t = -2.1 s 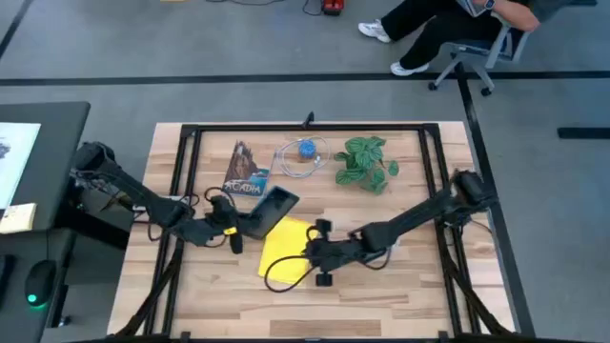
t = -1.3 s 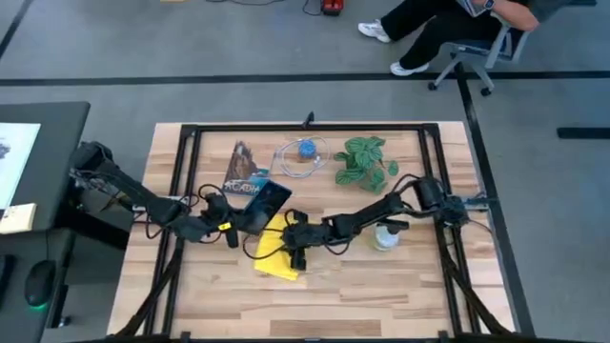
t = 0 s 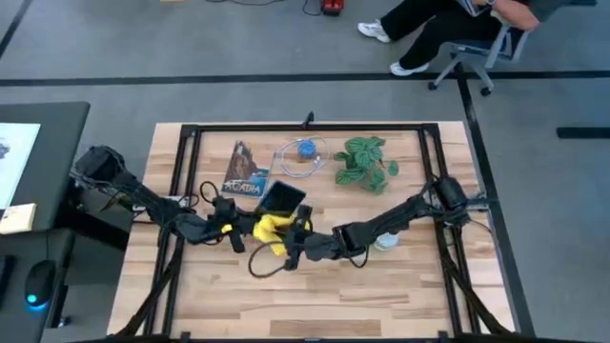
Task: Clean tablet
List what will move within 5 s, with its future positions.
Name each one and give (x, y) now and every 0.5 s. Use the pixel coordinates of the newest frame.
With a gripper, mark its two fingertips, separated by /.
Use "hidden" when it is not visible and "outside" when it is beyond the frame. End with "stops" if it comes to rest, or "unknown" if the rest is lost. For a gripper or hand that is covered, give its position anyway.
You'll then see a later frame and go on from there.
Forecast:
tablet with blue edge: (276, 209) (277, 203) (277, 204) (277, 205) (273, 213) (274, 219) (274, 222) (274, 224) (273, 218) stops
yellow cloth: (276, 232) (274, 234) (276, 232) (278, 231) (290, 210) (280, 214) (291, 207) (303, 199) (296, 207) (279, 216) (280, 211)
right gripper: (276, 228)/(275, 232) (274, 232)/(273, 235) (276, 226)/(275, 230) (278, 221)/(276, 225) (294, 200)/(291, 203) (280, 205)/(278, 209) (294, 197)/(291, 200) (308, 188)/(304, 191) (302, 199)/(299, 203) (280, 210)/(278, 213) (281, 203)/(278, 207)

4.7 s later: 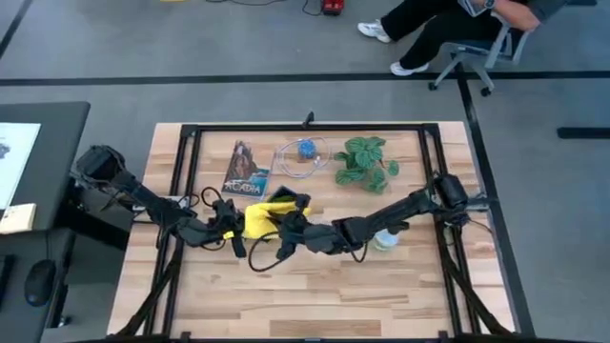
tablet with blue edge: (274, 213) (274, 214) (274, 214) (275, 209) (274, 204) (273, 200) (272, 205) (272, 208) (270, 215) (271, 220) (274, 225)
yellow cloth: (272, 219) (286, 206) (290, 207) (290, 217) (292, 232) (295, 248) (297, 245) (303, 246) stops
spray bottle: (386, 237) (386, 237) (386, 237) (386, 237) (386, 237) (386, 237) (386, 237) (386, 237) (403, 233) (414, 231) (415, 232)
right gripper: (270, 213)/(268, 217) (288, 196)/(285, 200) (291, 198)/(288, 202) (288, 211)/(285, 214) (289, 227)/(288, 231) (291, 243)/(291, 248) (292, 234)/(292, 239) (292, 217)/(293, 235) (293, 207)/(290, 226) (293, 209)/(289, 223) (293, 213)/(290, 222)

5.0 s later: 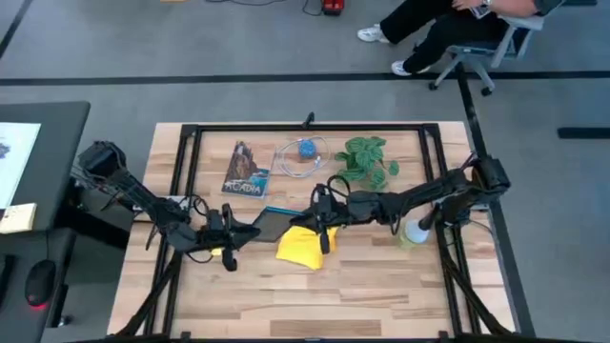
tablet with blue edge: (274, 225) (274, 231) (275, 231) (275, 232) (275, 232) (273, 229) (268, 222) (265, 217) (261, 215) (272, 224) (275, 224)
yellow cloth: (305, 246) (306, 245) (306, 245) (306, 245) (306, 245) (306, 245) (304, 246) (301, 247) (295, 248) (279, 220) (272, 227)
right gripper: (293, 213)/(290, 222) (288, 220)/(287, 225) (288, 221)/(287, 226) (288, 222)/(287, 227) (287, 222)/(287, 226) (286, 220)/(286, 226) (288, 226)/(289, 240) (289, 233)/(291, 248) (291, 243)/(291, 248) (281, 217)/(279, 221) (271, 224)/(270, 228)

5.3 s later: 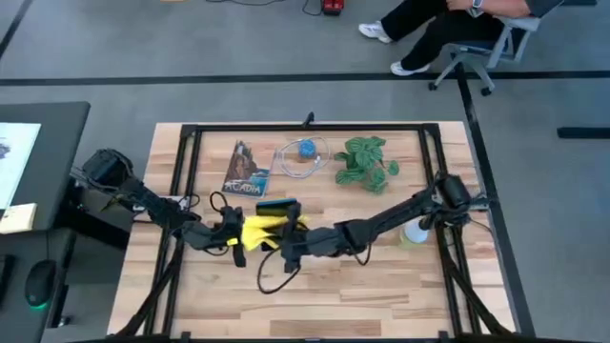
yellow cloth: (268, 231) (275, 213) (288, 218) (299, 216) (314, 204) (312, 219) (310, 233) (284, 247) (283, 243) (300, 229) (274, 224)
right gripper: (265, 229)/(264, 232) (272, 210)/(270, 213) (283, 216)/(280, 220) (294, 215)/(291, 219) (311, 205)/(307, 208) (307, 219)/(303, 222) (303, 233)/(299, 236) (282, 247)/(279, 250) (279, 241)/(276, 245) (294, 226)/(291, 230) (270, 216)/(268, 220)

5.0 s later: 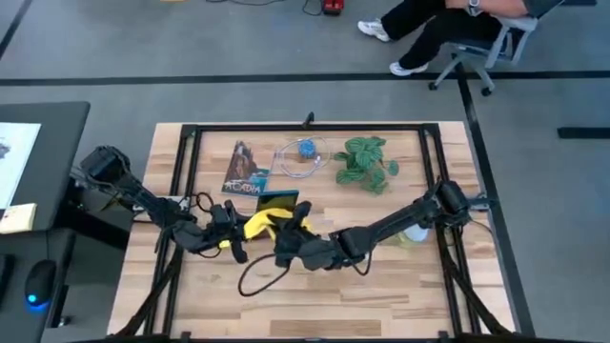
yellow cloth: (274, 224) (285, 223) (277, 221) (286, 220) (279, 224) (287, 222) (281, 224) (282, 225) (286, 226) stops
right gripper: (270, 216)/(268, 220) (284, 211)/(281, 215) (277, 211)/(274, 215) (287, 209)/(285, 213) (279, 213)/(276, 217) (287, 212)/(284, 216) (281, 213)/(279, 217) (280, 215)/(277, 218) (282, 216)/(279, 220) (284, 218)/(281, 222) (279, 223)/(276, 227)

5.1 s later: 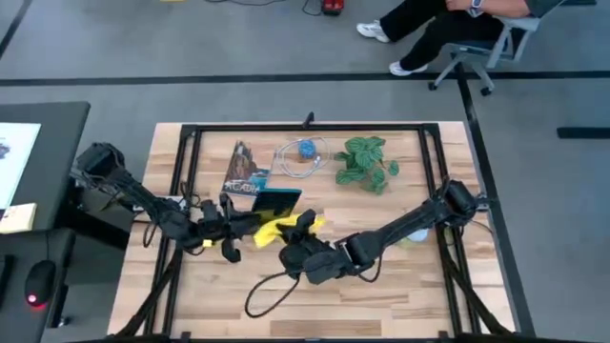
tablet with blue edge: (273, 211) (277, 216) (275, 213) (274, 214) (280, 220) (277, 213) (278, 217) (280, 217) (281, 221) (285, 219) (275, 218)
yellow cloth: (286, 230) (290, 215) (284, 225) (283, 224) (282, 219) (280, 231) (293, 224) (283, 232) (291, 222) (276, 227) (297, 219)
right gripper: (278, 224)/(275, 228) (287, 204)/(284, 208) (279, 218)/(276, 222) (281, 215)/(278, 219) (285, 207)/(282, 211) (280, 222)/(278, 226) (296, 214)/(293, 217) (284, 224)/(281, 227) (293, 212)/(290, 216) (277, 218)/(274, 222) (301, 210)/(297, 213)

